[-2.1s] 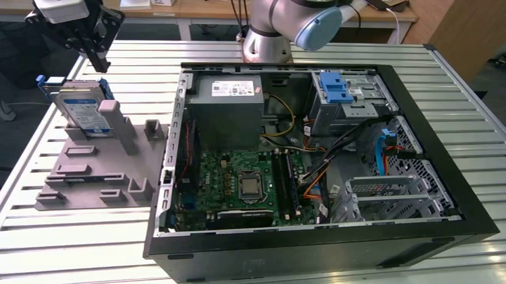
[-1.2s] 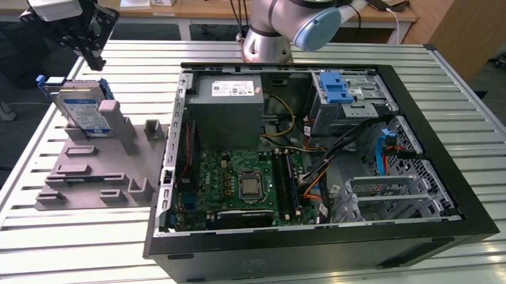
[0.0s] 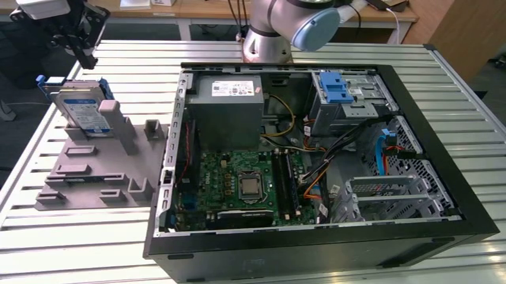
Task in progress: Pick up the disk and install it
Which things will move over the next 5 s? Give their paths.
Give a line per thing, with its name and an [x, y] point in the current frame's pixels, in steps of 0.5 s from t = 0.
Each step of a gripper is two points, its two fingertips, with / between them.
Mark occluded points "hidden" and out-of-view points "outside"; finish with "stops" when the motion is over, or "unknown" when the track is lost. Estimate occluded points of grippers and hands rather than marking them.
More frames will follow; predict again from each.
black robot gripper: [88, 67]/[94, 67] [81, 67]/[87, 67] [78, 67]/[84, 67] [77, 67]/[83, 67] [75, 67]/[82, 67] [73, 67]/[79, 67] [68, 67]/[74, 67] [63, 67]/[69, 67] [58, 67]/[64, 67] [52, 67]/[58, 67] [49, 67]/[56, 67]

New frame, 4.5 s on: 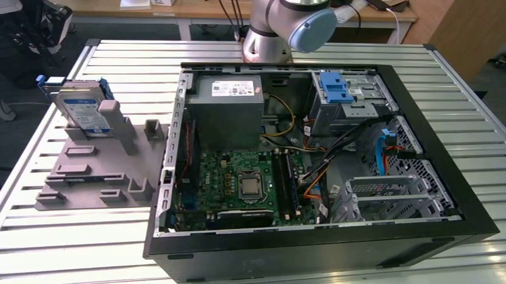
black robot gripper: [52, 67]/[58, 67] [49, 67]/[56, 67] [46, 67]/[53, 67] [44, 67]/[51, 67] [43, 67]/[49, 67] [41, 67]/[47, 67] [38, 67]/[45, 67] stops

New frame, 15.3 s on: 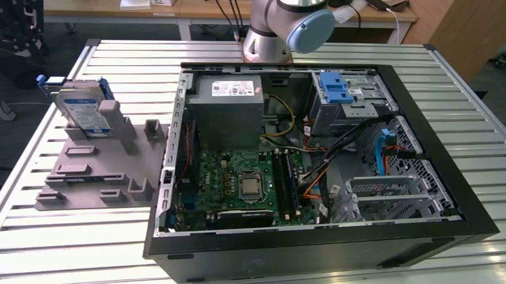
black robot gripper: [40, 67]/[43, 64] [40, 67]/[43, 64] [39, 68]/[44, 64] [39, 71]/[45, 63] [37, 75]/[48, 62] [35, 80]/[52, 61] [38, 84]/[54, 64] [41, 87]/[57, 67] [44, 91]/[60, 70] [45, 93]/[61, 72] [47, 95]/[62, 73]

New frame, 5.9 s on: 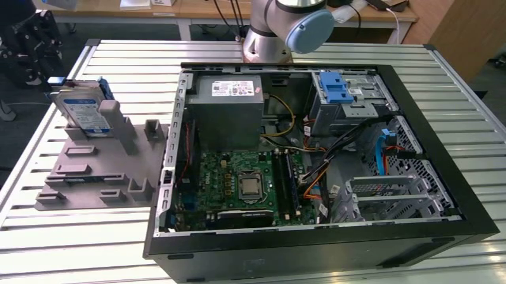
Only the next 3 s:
black robot gripper: [50, 99]/[65, 77] [52, 100]/[67, 78] [53, 102]/[68, 80] [55, 104]/[70, 82] [56, 106]/[71, 83] [58, 107]/[72, 85] [59, 108]/[74, 86]

